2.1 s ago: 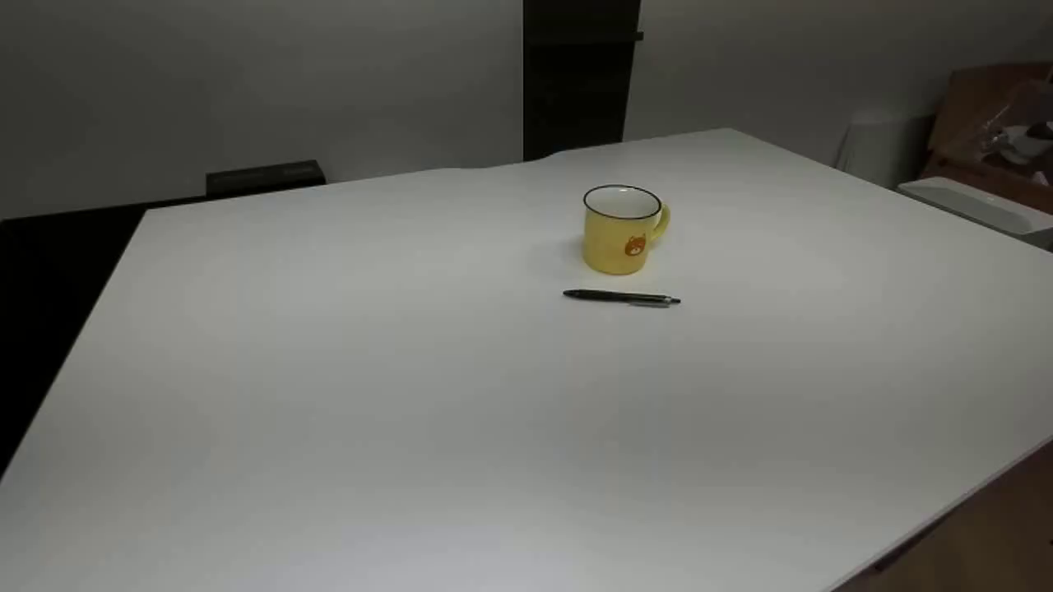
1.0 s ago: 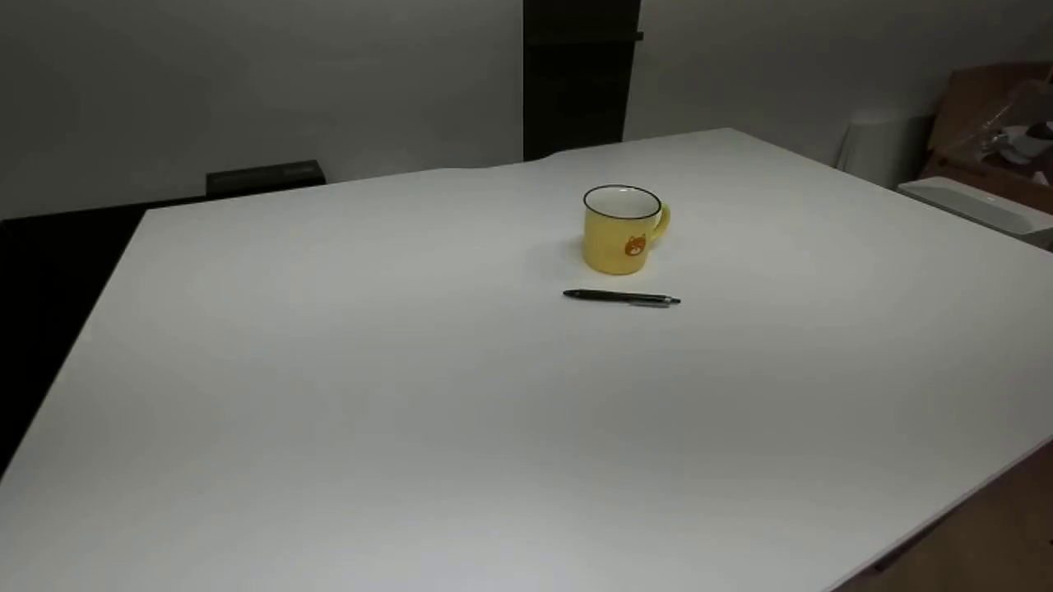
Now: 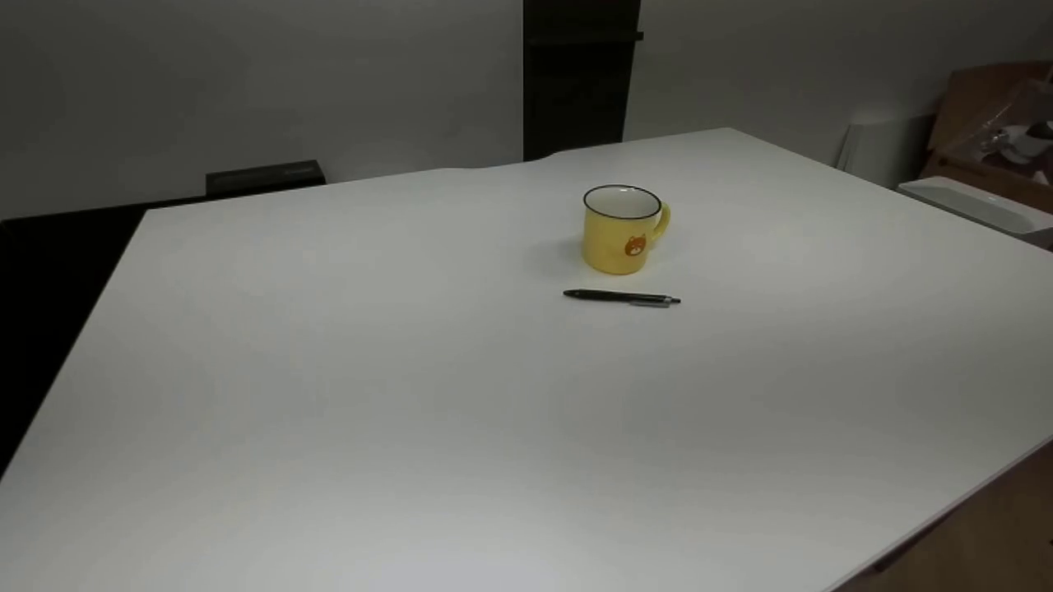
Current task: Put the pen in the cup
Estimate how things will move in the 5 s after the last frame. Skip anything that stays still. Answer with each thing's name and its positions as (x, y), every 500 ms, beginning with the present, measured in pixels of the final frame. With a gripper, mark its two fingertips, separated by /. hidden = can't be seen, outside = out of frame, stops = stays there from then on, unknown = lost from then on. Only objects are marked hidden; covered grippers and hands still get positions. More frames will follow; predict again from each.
gripper: outside (631, 13)/(572, 36) (628, 130)/(581, 163) (609, 189)/(575, 225) (659, 166)/(641, 216) (670, 219)/(657, 272) (638, 264)/(624, 315) (628, 258)/(615, 304) (624, 256)/(611, 300) (617, 259)/(606, 303) (623, 300)/(613, 347)

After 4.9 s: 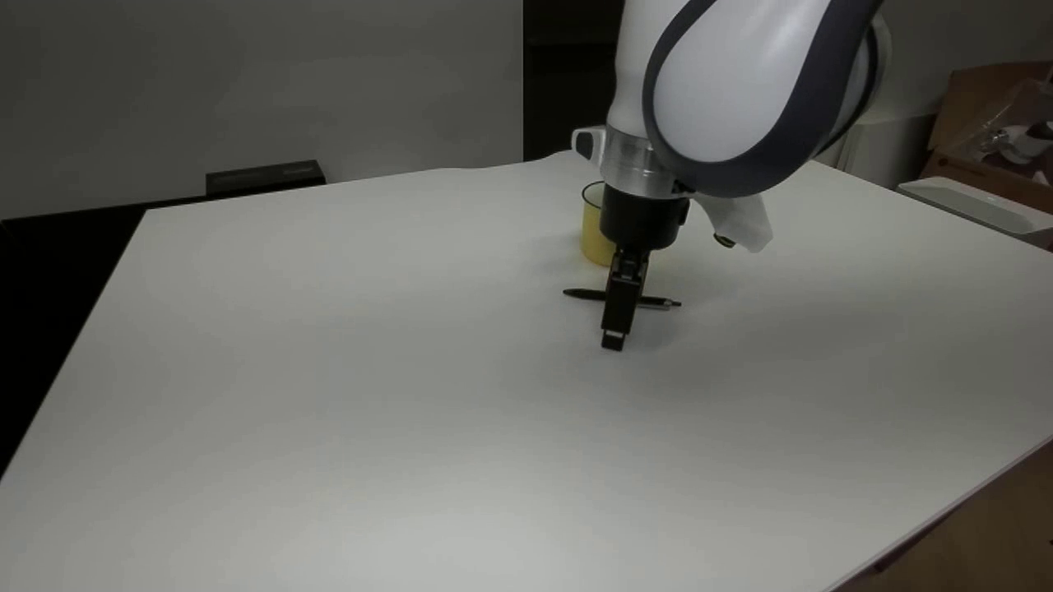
gripper: (623, 298)/(613, 345) (620, 299)/(611, 342) (608, 285)/(603, 303) (607, 288)/(605, 294) (612, 273)/(611, 274) (639, 204)/(634, 218) (628, 226)/(612, 263) (620, 260)/(601, 305) (627, 277)/(607, 322) (624, 292)/(609, 324) (615, 303)/(612, 311)

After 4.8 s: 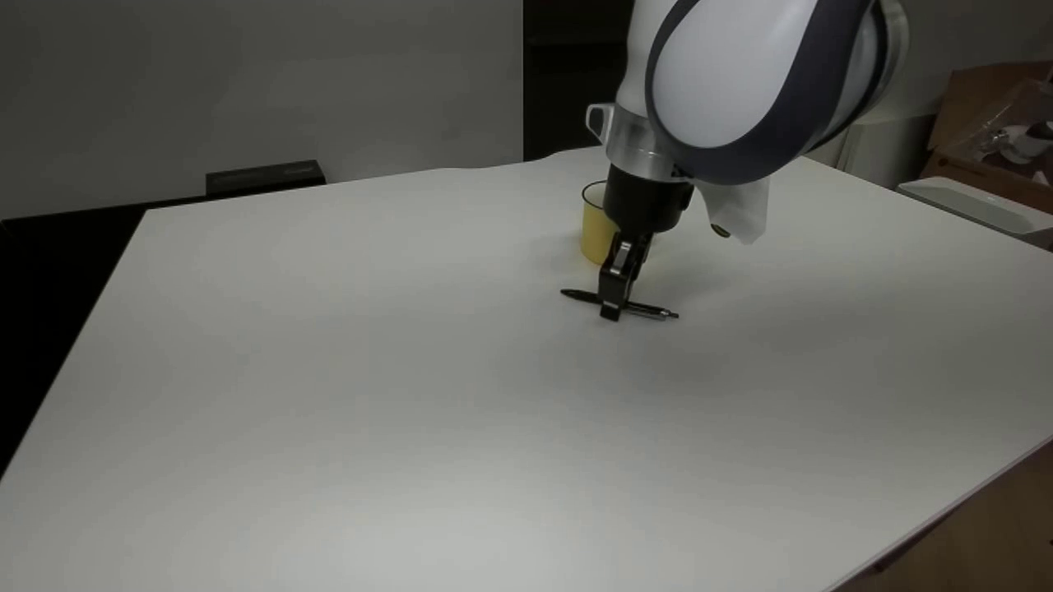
black pen: (619, 304) (619, 304) (642, 228) (695, 151) (752, 74) (706, 127) (681, 285) (715, 320) (724, 322) stops
gripper: (618, 299)/(610, 317) (615, 302)/(612, 308) (633, 233)/(630, 238) (700, 108)/(696, 112) (738, 82)/(733, 86) (700, 139)/(694, 142) (656, 134)/(631, 142) (608, 125)/(560, 143) (663, 134)/(608, 157) (831, 161)/(761, 173) (779, 152)/(700, 158)

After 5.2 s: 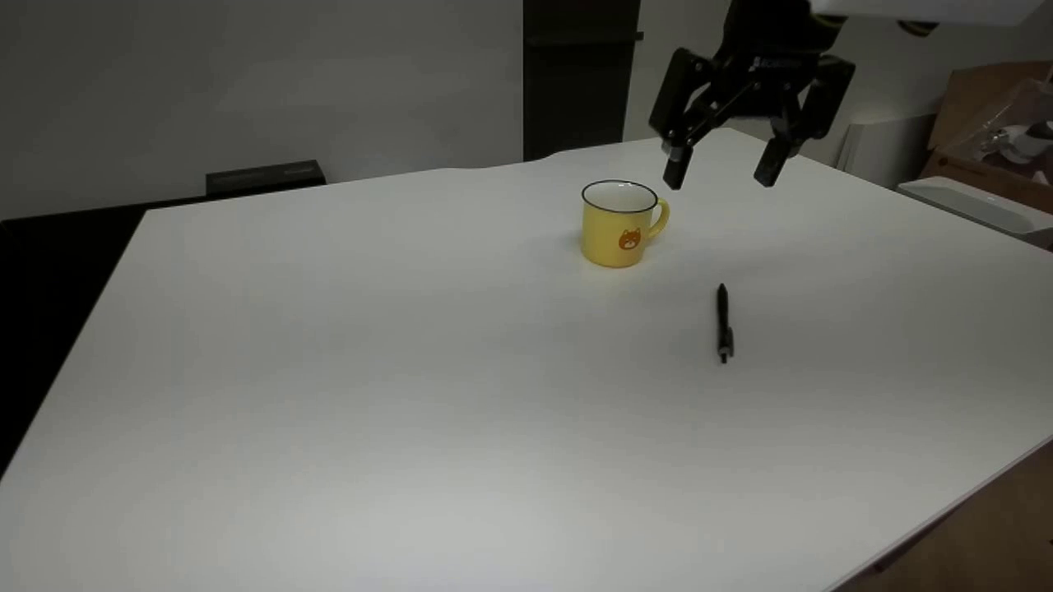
black pen: (724, 322) (724, 322) (724, 322) (724, 322) (724, 322) (724, 322) (724, 322) (723, 322) (709, 320) (694, 294) (704, 200)
gripper: (760, 181)/(676, 184) (753, 204)/(669, 206) (762, 219)/(678, 223) (786, 258)/(704, 261) (766, 296)/(684, 294) (758, 295)/(679, 288) (761, 299)/(687, 287) (738, 299)/(699, 290) (715, 300)/(704, 298) (696, 267)/(685, 264) (703, 177)/(690, 176)

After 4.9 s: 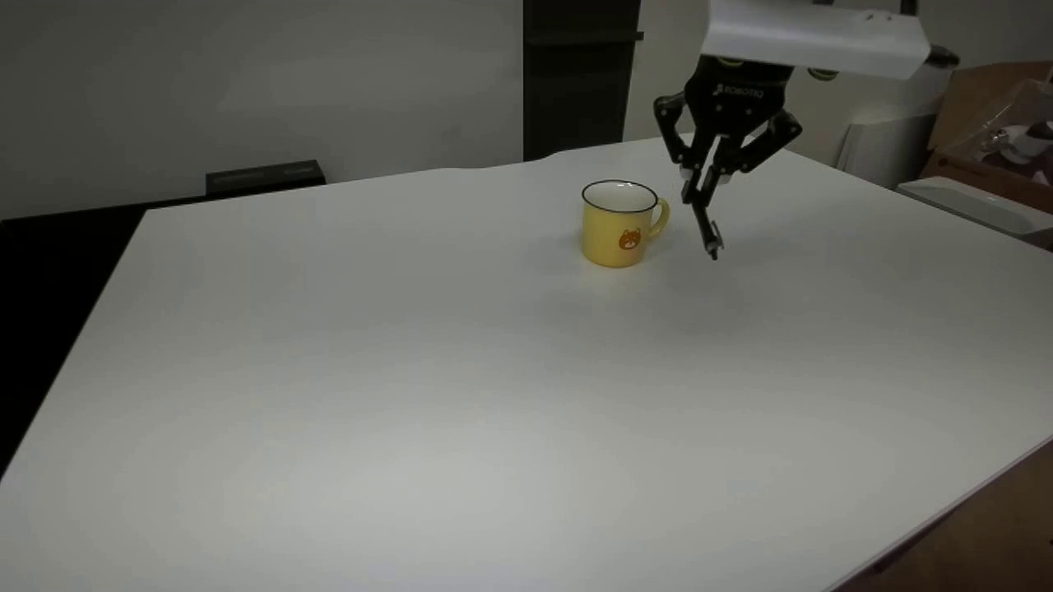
black pen: (704, 222) (704, 140) (682, 119) (696, 135) (675, 135) (633, 121) (620, 117) (615, 117) (616, 128) (631, 147) (626, 164)
gripper: (700, 200)/(688, 199) (693, 132)/(678, 131) (667, 118)/(653, 117) (690, 142)/(676, 141) (670, 146)/(656, 145) (638, 137)/(625, 136) (629, 141)/(617, 140) (623, 142)/(612, 141) (626, 156)/(616, 154) (642, 175)/(632, 174) (638, 191)/(628, 190)

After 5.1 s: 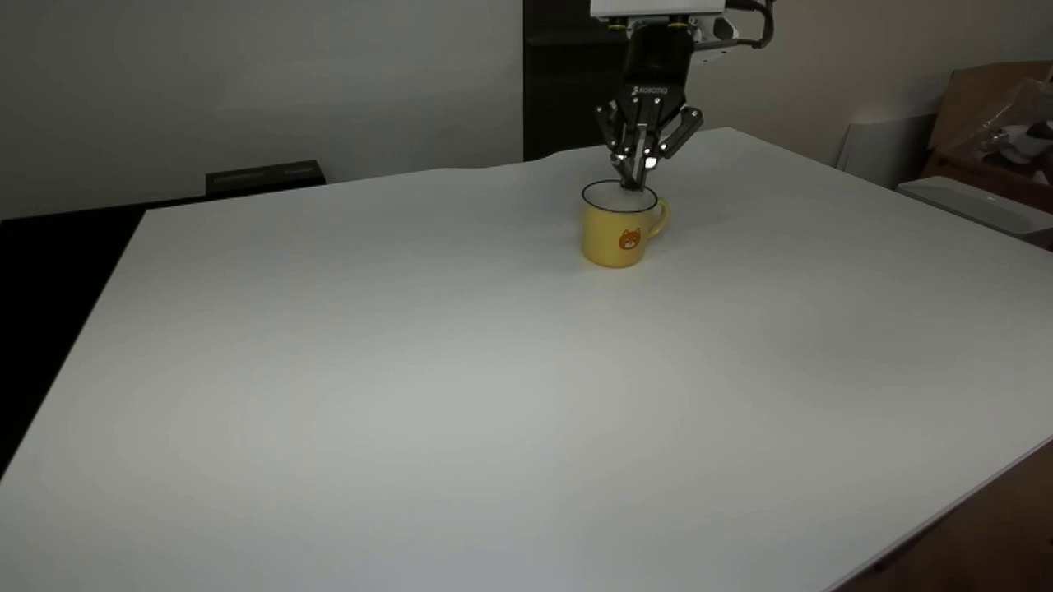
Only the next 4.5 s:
black pen: (625, 166) (625, 257) (625, 311) stops
gripper: (637, 193)/(627, 192) (639, 193)/(607, 189) (652, 180)/(589, 170) (675, 145)/(609, 136) (780, 120)/(700, 127) (786, 174)/(702, 184) (723, 202)/(641, 203) (661, 260)/(579, 242) (685, 269)/(613, 244) (704, 286)/(632, 265)

